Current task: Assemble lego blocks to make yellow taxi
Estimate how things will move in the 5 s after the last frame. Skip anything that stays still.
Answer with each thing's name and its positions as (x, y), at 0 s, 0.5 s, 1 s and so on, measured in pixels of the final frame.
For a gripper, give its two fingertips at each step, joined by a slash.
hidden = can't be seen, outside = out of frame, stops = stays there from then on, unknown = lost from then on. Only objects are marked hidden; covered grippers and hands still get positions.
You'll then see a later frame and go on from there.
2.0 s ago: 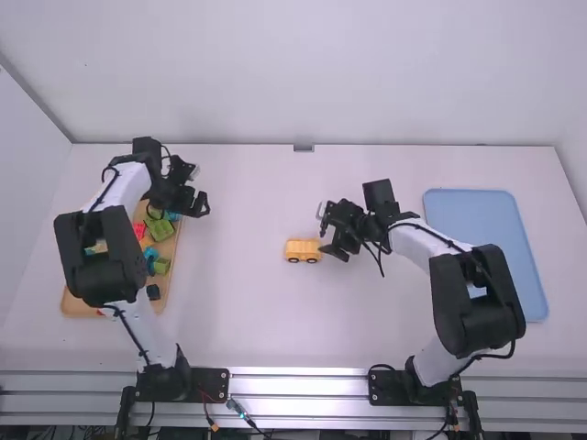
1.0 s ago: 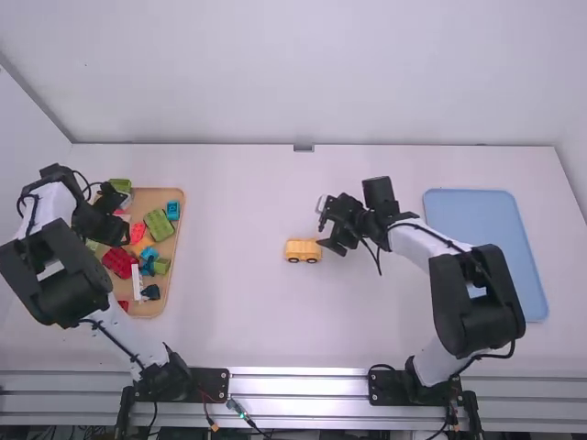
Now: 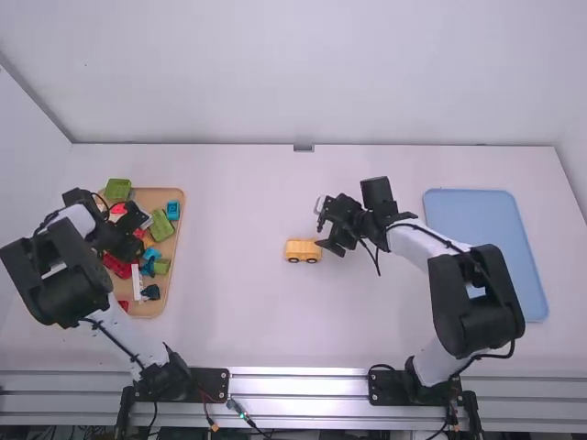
yellow roof block: (143, 245) (144, 244) (145, 242) (158, 235) (191, 226) (245, 240) (258, 246) (259, 248) stops
robot's left gripper: (132, 246)/(143, 254) (139, 250)/(148, 256) (140, 246)/(147, 250) (132, 232)/(140, 235) (180, 229)/(185, 236) (245, 232)/(245, 242) (252, 240)/(252, 249) (257, 247)/(257, 256) (257, 236)/(256, 267) (255, 238)/(254, 269) (255, 220)/(255, 254)

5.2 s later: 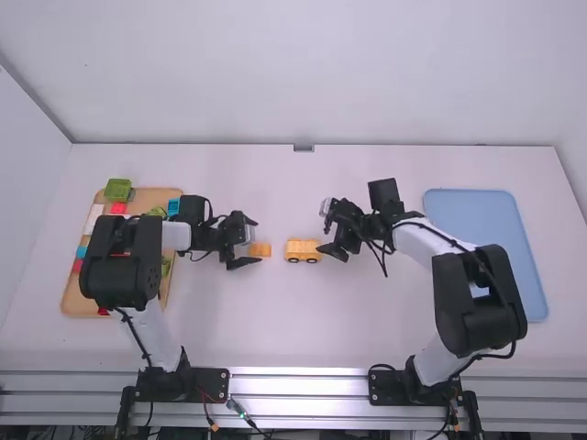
yellow roof block: (260, 250) (260, 250) (260, 250) (260, 250) (260, 249) (262, 245) (265, 239) (267, 233) (272, 232) (278, 231) (284, 232)
robot's left gripper: (258, 224)/(261, 258) (260, 228)/(262, 259) (261, 232)/(261, 263) (263, 242)/(263, 256) (262, 242)/(262, 257) (260, 244)/(260, 256) (259, 246)/(259, 255) (266, 229)/(266, 238) (275, 225)/(275, 235) (282, 230)/(282, 239) (283, 227)/(282, 236)
robot's right gripper: (317, 249)/(326, 216) (319, 256)/(327, 221) (311, 264)/(318, 231) (312, 260)/(321, 228) (313, 260)/(321, 228) (313, 260)/(321, 228) (313, 261)/(321, 229) (306, 264)/(314, 233) (302, 267)/(307, 235) (306, 263)/(310, 234) (303, 259)/(305, 237)

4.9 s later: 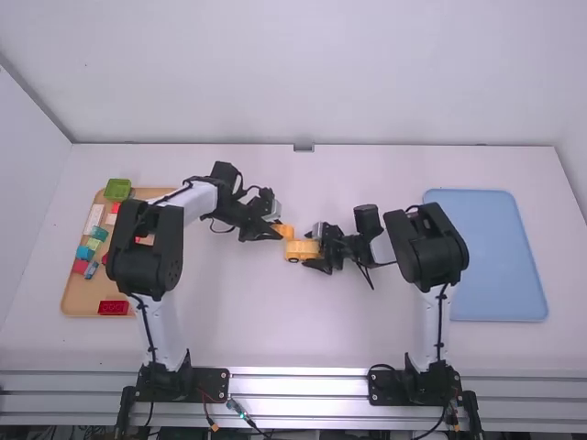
yellow roof block: (283, 231) (291, 235) (295, 239) (297, 239) (298, 242) (299, 245) stops
robot's left gripper: (283, 228)/(282, 237) (291, 231)/(290, 240) (295, 235)/(294, 245) (298, 231)/(298, 240) (298, 237)/(299, 247) (299, 242)/(299, 251) (302, 243)/(302, 252) stops

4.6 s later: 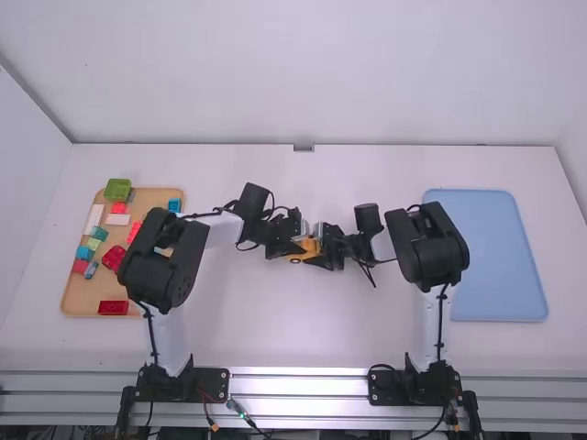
yellow wheeled car base: (305, 251) (303, 252) (302, 253) (302, 249) (314, 232) (378, 207) (450, 211) (462, 231) (460, 240) stops
yellow roof block: (305, 244) (303, 245) (302, 246) (302, 243) (315, 226) (381, 203) (454, 208) (465, 228) (464, 236) stops
robot's left gripper: (305, 242)/(305, 252) (305, 243)/(305, 255) (300, 238)/(301, 258) (288, 226)/(291, 258) (259, 192)/(268, 223) (261, 194)/(273, 224) (257, 193)/(271, 222) (257, 192)/(271, 221) (258, 192)/(272, 221) (248, 187)/(271, 206) (250, 176)/(280, 198)
robot's right gripper: (303, 259)/(305, 241) (302, 260)/(303, 242) (302, 260)/(303, 242) (302, 260)/(304, 241) (306, 240)/(310, 222) (372, 214)/(385, 205) (442, 219)/(462, 216) (452, 236)/(477, 236) (446, 237)/(482, 240) (422, 209)/(461, 204) (362, 206)/(397, 191)

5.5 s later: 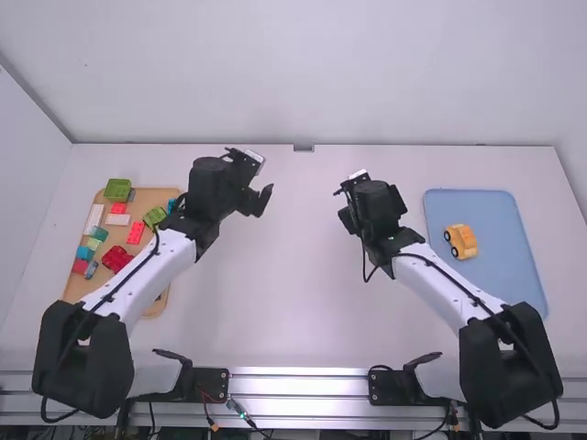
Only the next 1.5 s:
robot's left gripper: (238, 166)/(270, 186) (189, 197)/(217, 201) (188, 234)/(203, 235) (197, 268)/(199, 268)
robot's right gripper: (353, 206)/(387, 190) (390, 220)/(419, 217) (405, 254)/(420, 255) (407, 278)/(408, 278)

